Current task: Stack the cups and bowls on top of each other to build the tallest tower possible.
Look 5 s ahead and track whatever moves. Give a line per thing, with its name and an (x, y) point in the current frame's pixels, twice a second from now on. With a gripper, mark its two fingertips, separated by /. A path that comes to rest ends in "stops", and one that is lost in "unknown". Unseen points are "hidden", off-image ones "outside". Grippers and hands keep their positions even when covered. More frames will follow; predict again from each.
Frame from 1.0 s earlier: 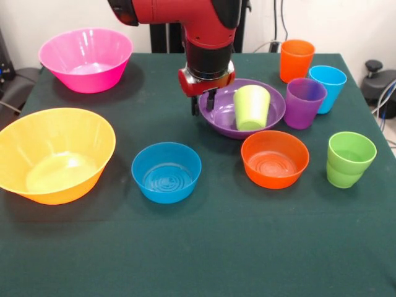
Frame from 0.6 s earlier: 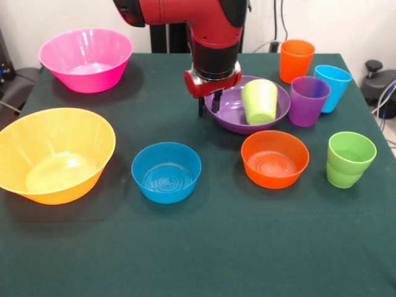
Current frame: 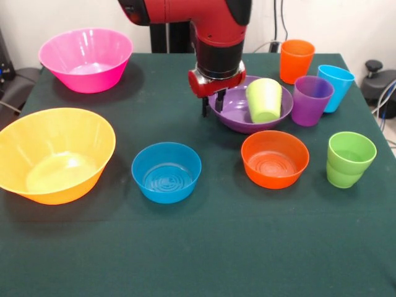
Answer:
purple bowl: (251, 105) (250, 107) (241, 110) (241, 111) (240, 111) (234, 113) (233, 114) (229, 115) (217, 118) (202, 121) (211, 125)
pale yellow-green cup: (264, 101) (260, 100) (251, 104) (250, 105) (249, 105) (245, 107) (243, 108) (239, 109) (229, 112) (215, 116) (222, 117)
gripper: (217, 112)/(212, 114) (218, 110)/(216, 110) (208, 105)/(208, 105) (208, 108)/(208, 108) (206, 109)/(206, 109) (198, 113)/(198, 113) (197, 116)/(197, 116) (196, 117)/(196, 117) (181, 119)/(181, 119) (163, 122)/(163, 122) (176, 129)/(176, 129)

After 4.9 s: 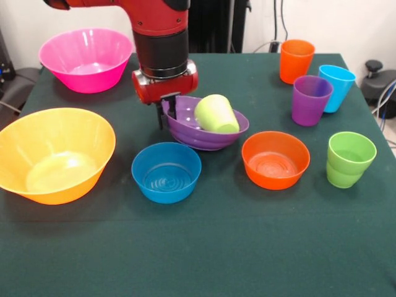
purple bowl: (205, 123) (232, 132) (251, 139) (246, 140) (245, 140) (238, 143) stops
pale yellow-green cup: (217, 116) (242, 121) (257, 127) (255, 132) (254, 132) (246, 139) (239, 141) (245, 141) (251, 140) stops
orange bowl: (275, 160) (293, 171) (305, 181) (306, 183) stops
gripper: (171, 126)/(171, 126) (202, 136)/(202, 136) (220, 146)/(220, 146) (211, 150)/(211, 150) (209, 148)/(209, 148) (217, 143)/(201, 154) (208, 144)/(192, 156) (189, 128)/(171, 140) (190, 90)/(171, 99) (269, 80)/(265, 77) outside

